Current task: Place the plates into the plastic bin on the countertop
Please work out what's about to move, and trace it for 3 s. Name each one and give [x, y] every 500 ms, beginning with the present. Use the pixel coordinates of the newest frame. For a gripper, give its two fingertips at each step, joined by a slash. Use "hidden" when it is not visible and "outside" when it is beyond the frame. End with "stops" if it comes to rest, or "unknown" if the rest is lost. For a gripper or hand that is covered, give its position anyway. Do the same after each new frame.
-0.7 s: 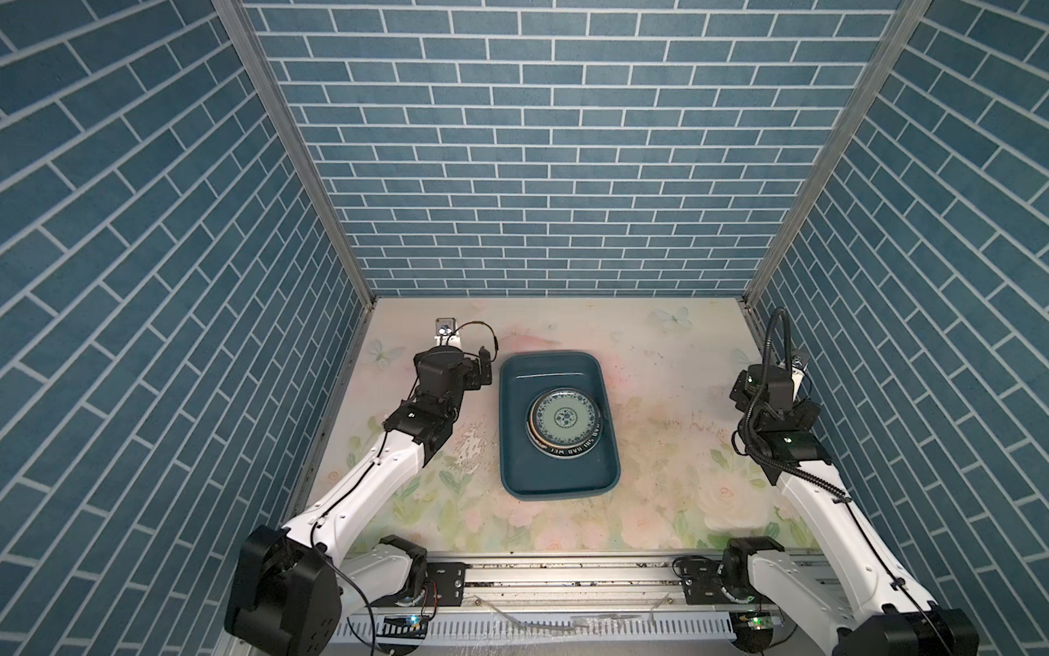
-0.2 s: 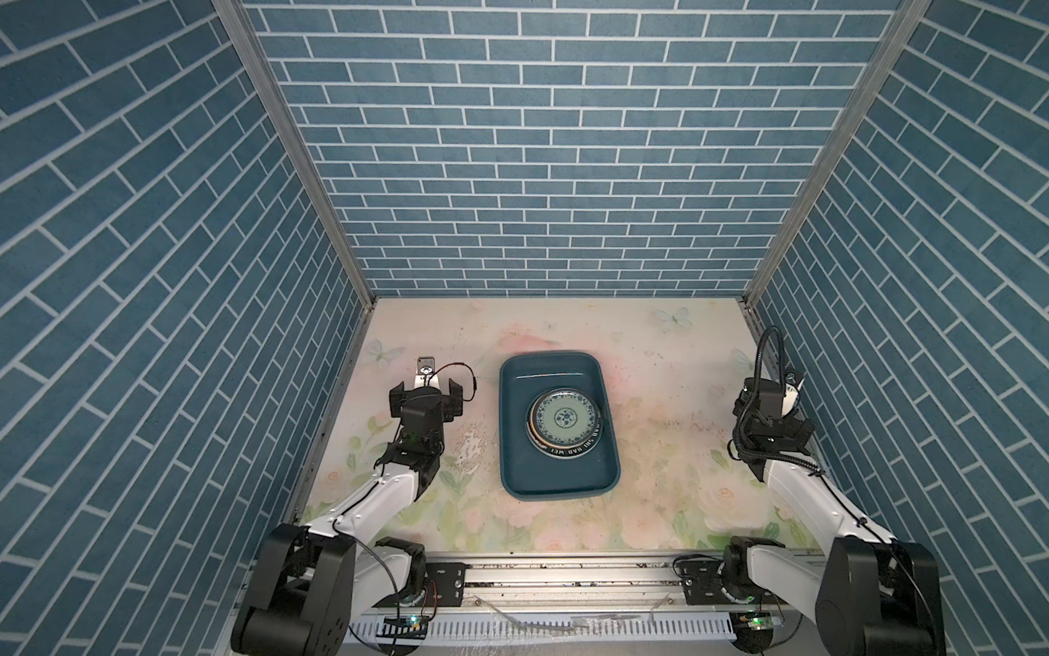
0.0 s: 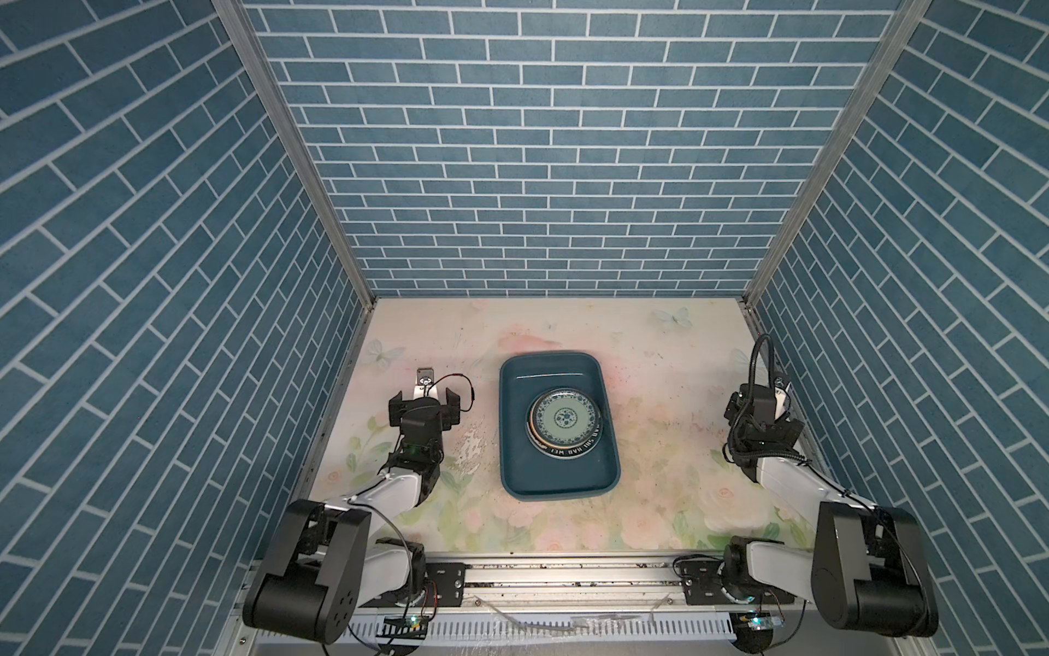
robot's right gripper: [748, 401]/[791, 421] [728, 388]/[769, 405] [709, 387]/[749, 398] stops

